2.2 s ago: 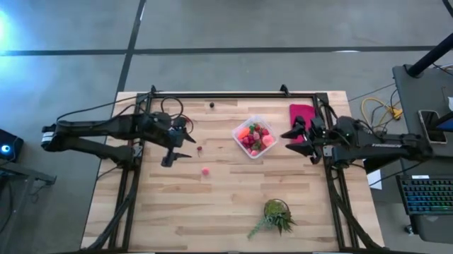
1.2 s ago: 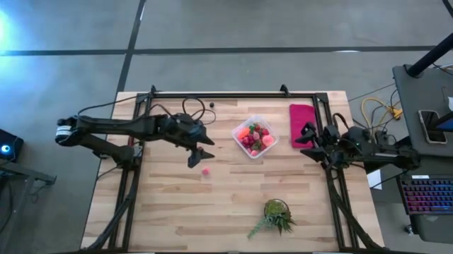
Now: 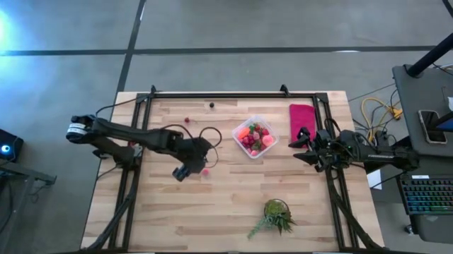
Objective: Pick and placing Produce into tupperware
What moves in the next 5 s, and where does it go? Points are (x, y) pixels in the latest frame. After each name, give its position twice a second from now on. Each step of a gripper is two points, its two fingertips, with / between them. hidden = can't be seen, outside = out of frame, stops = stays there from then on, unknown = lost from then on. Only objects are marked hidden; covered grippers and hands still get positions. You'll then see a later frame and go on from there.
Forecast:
robot's left gripper: (209, 160)/(201, 170) (212, 161)/(205, 171) (211, 163)/(205, 173) (211, 163)/(207, 174) (209, 163)/(207, 174) (210, 163)/(208, 174) (211, 163)/(209, 174) (211, 166)/(209, 174) (211, 165)/(210, 169) (240, 139)/(239, 144) (252, 130)/(252, 135)

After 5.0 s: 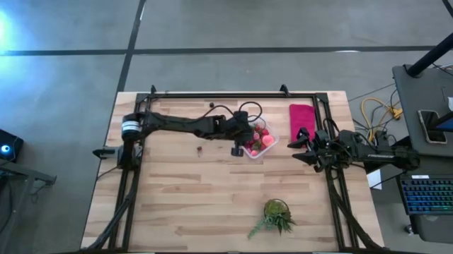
dark red cherry: (200, 149) (200, 149) hidden hidden hidden hidden hidden hidden hidden (246, 140) (246, 140)
robot's left gripper: (252, 130)/(252, 135) (244, 122)/(245, 135) (201, 141)/(207, 149) (198, 145)/(203, 150) (200, 146)/(204, 149) (203, 146)/(204, 148) (239, 122)/(240, 124) (246, 125)/(249, 131) (209, 99)/(215, 104) stops

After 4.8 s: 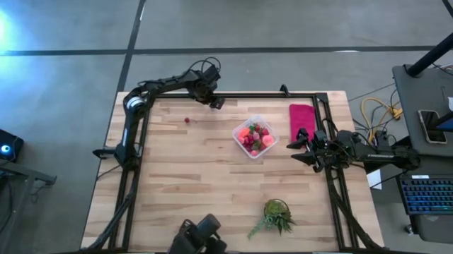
blackberry: (212, 105) (212, 105) (211, 105) hidden hidden hidden (237, 135) stops
robot's left gripper: (210, 101)/(216, 104) (209, 101)/(215, 104) (212, 101)/(214, 103) (214, 98)/(217, 99) (243, 118)/(245, 121) (249, 122)/(252, 130) (201, 114)/(202, 125) (187, 114)/(187, 125) (190, 116)/(190, 126) (188, 115)/(187, 124) (188, 116)/(188, 121)

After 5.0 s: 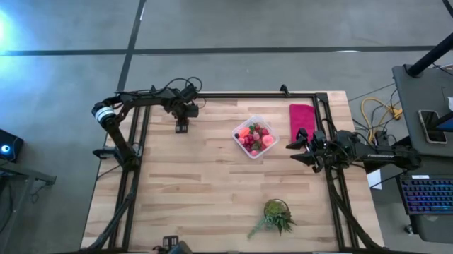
robot's left gripper: (188, 116)/(188, 121) (191, 116)/(191, 119) (191, 117)/(191, 121) (207, 108)/(207, 112) (241, 124)/(241, 129) (243, 123)/(244, 129) (244, 114)/(246, 127) (215, 112)/(217, 125) (191, 133)/(187, 146) (178, 140)/(174, 153) (178, 146)/(174, 157)

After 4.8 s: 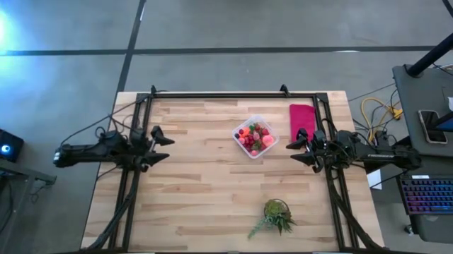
robot's left gripper: (174, 143)/(170, 154) (181, 146)/(179, 156) (183, 148)/(182, 158) stops

